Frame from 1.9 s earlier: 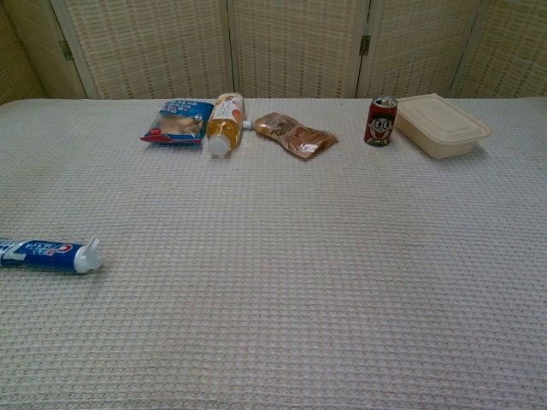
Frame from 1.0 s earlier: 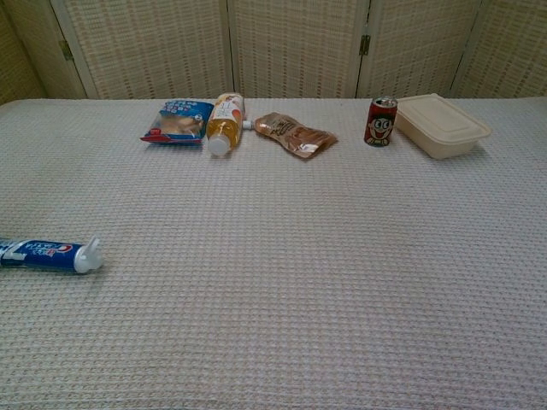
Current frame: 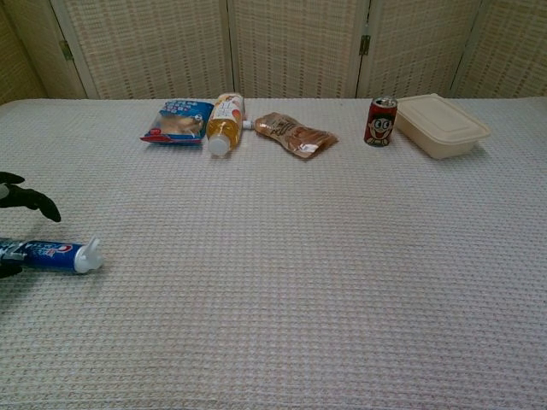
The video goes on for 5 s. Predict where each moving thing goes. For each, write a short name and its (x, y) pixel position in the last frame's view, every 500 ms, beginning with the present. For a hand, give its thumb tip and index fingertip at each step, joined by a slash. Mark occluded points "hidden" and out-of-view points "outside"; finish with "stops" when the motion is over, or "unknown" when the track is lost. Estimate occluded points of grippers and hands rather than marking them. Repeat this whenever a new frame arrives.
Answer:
blue toothpaste tube with white flip cap: (32, 255) (32, 255) (32, 254) (38, 241) (75, 207) (143, 176) (209, 166) (238, 174) (236, 176) (225, 166) (232, 156)
left robot hand: (21, 269)/(58, 220) (20, 267)/(50, 232) (21, 265)/(43, 241) (29, 252)/(44, 231) (63, 219)/(75, 197) (126, 187)/(139, 163) (191, 177)/(203, 150) (218, 185)/(230, 159) (218, 188)/(230, 160) (201, 179)/(212, 152) (207, 175)/(216, 145)
right robot hand: outside outside outside outside outside outside (443, 138)/(387, 69) (377, 169)/(320, 103) (371, 189)/(317, 127) (376, 203)/(324, 143) (362, 157)/(310, 73)

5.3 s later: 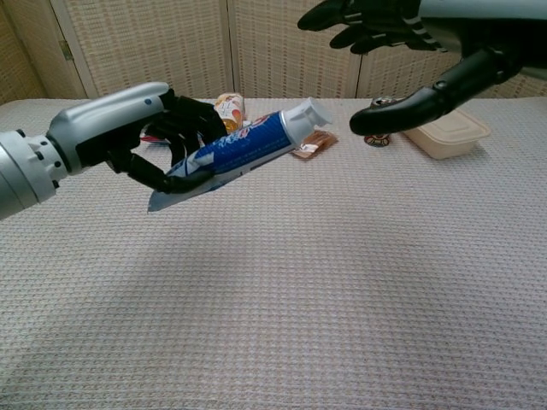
blue toothpaste tube with white flip cap: (239, 152) (263, 134) (274, 123) (274, 120) (270, 115) (268, 114) (264, 108) (231, 158) (200, 201) (178, 221) (173, 226)
left robot hand: (213, 173)/(222, 142) (240, 158)/(248, 121) (251, 149)/(258, 111) (252, 145)/(257, 107) (247, 141)/(254, 101) (249, 141)/(254, 99) (247, 134)/(253, 95) (215, 172)/(225, 144) (192, 208)/(202, 187) (170, 231)/(188, 175) (125, 194)/(143, 116)
right robot hand: (352, 125)/(299, 25) (308, 101)/(267, 19) (276, 100)/(245, 19) (249, 90)/(230, 14) (231, 71)/(229, 1) (221, 59)/(245, 11) (234, 41)/(254, 5) (350, 12)/(364, 0) (435, 2)/(444, 0) (473, 4)/(483, 0) outside

